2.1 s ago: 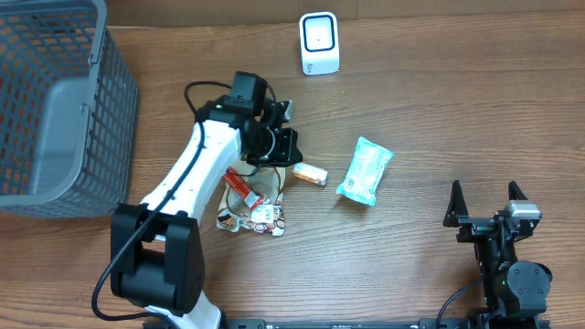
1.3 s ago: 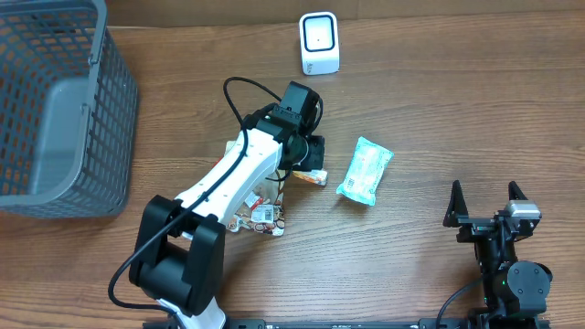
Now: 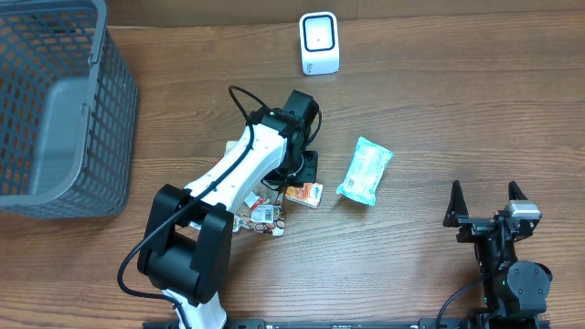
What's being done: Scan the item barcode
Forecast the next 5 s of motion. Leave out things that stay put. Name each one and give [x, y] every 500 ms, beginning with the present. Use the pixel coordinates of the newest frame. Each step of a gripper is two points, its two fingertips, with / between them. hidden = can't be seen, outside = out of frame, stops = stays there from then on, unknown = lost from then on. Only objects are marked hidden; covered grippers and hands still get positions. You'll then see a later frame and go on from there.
small orange box: [303, 194] [306, 189] [309, 185] [317, 175] [322, 168] [317, 170] [309, 175] [310, 173] [313, 170] [318, 169] [322, 167]
robot's left gripper: [300, 183]/[300, 183] [298, 191]/[301, 191] [295, 206]/[295, 206] [301, 178]/[303, 178] [298, 168]/[298, 168] [314, 160]/[314, 160] [301, 175]/[301, 175] [300, 173]/[301, 173] [317, 163]/[317, 163] [314, 166]/[314, 166] [309, 168]/[309, 168]

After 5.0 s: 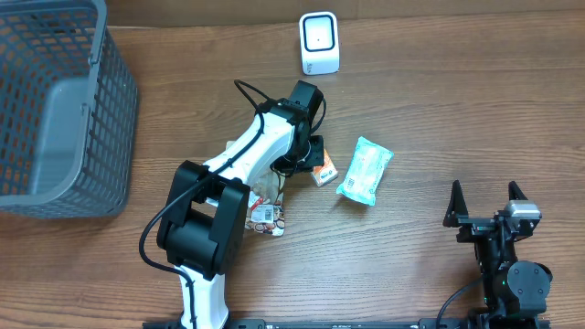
small orange box: [322, 167] [322, 167] [322, 167] [322, 167] [322, 167] [322, 167] [322, 167] [322, 167] [321, 168] [315, 171] [307, 173]
robot's left gripper: [309, 168]/[309, 168] [307, 167]/[307, 167] [303, 172]/[303, 172] [302, 169]/[302, 169] [308, 164]/[308, 164] [308, 165]/[309, 165] [311, 163]/[311, 163] [311, 164]/[311, 164] [309, 171]/[309, 171] [302, 173]/[302, 173] [295, 176]/[295, 176]

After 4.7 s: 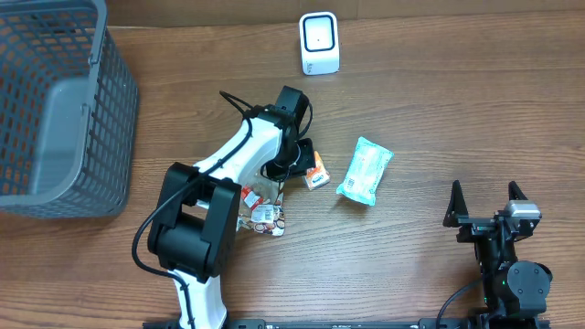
small orange box: [314, 171] [302, 175] [292, 178] stops
robot's left gripper: [301, 174]/[301, 174] [295, 176]/[295, 176] [282, 155]/[289, 154] [302, 169]/[310, 170] [300, 173]/[306, 174] [300, 178]/[304, 179] [303, 174]/[303, 174] [286, 171]/[325, 173] [283, 176]/[321, 180] [290, 185]/[306, 186] [292, 184]/[292, 184]

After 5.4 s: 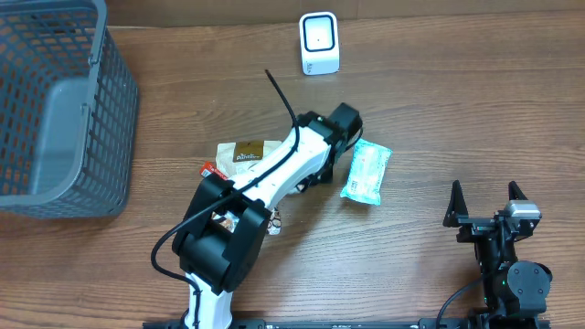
small orange box: [291, 178] [307, 174] [316, 165] [304, 167] [300, 178] [297, 181] [295, 185] [293, 184] stops
robot's left gripper: [298, 176]/[298, 176] [311, 172]/[311, 172] [316, 164]/[317, 164] [304, 167]/[305, 167] [300, 178]/[300, 178] [295, 181]/[297, 181] [292, 186]/[297, 185] [283, 183]/[283, 183] [276, 181]/[281, 180] [270, 168]/[287, 164] [274, 174]/[303, 174]

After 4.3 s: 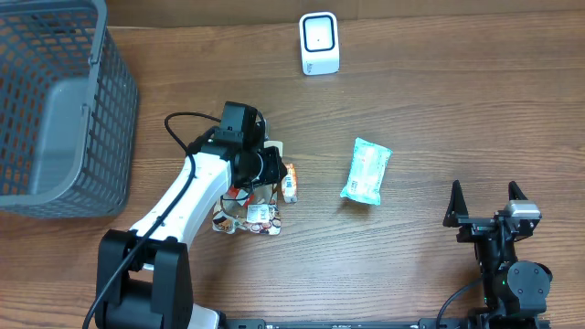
robot's left gripper: [274, 175]/[283, 172] [272, 170]/[299, 169] [277, 180]/[299, 179] [276, 183]/[300, 182] [265, 127]/[304, 122] [202, 129]/[244, 114] stops
robot's right gripper: [457, 183]/[509, 184] [457, 183]/[509, 184] [457, 183]/[509, 184] [457, 182]/[509, 184] [457, 182]/[509, 184] [457, 182]/[509, 184] [446, 188]/[493, 188] [470, 149]/[523, 155] [445, 109]/[480, 116] [397, 143]/[426, 147] [375, 157]/[395, 160]

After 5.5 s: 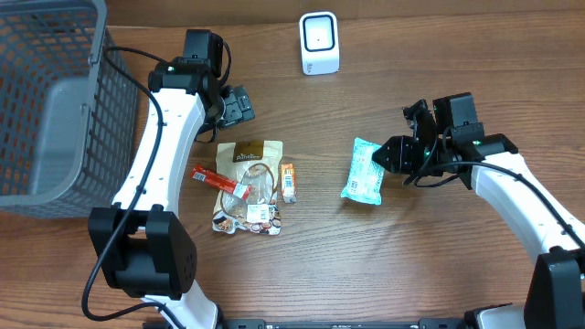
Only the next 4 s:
teal packet: [367, 172] [367, 172] [360, 175] [340, 188] [334, 185] stops
robot's right gripper: [373, 160]/[387, 161] [377, 163]/[382, 164] [369, 163]/[369, 163] [347, 175]/[347, 175] [339, 173]/[342, 172] [338, 172]/[348, 170] [352, 175]/[364, 173] [344, 153]/[362, 151] [326, 155]/[344, 152]

